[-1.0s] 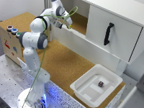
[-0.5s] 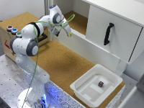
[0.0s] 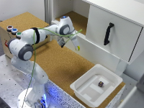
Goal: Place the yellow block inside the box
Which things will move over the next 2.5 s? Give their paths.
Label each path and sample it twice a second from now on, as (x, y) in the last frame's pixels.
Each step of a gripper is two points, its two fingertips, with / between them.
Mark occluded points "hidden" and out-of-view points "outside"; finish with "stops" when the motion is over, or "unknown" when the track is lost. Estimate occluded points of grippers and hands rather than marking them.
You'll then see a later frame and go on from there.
yellow block: (78, 48) (87, 64) (89, 76) (92, 82) (94, 82) (94, 81)
gripper: (76, 46)/(76, 44) (85, 62)/(85, 60) (88, 76)/(88, 74) (91, 81)/(92, 79) (93, 79)/(94, 77) (92, 78)/(95, 71)

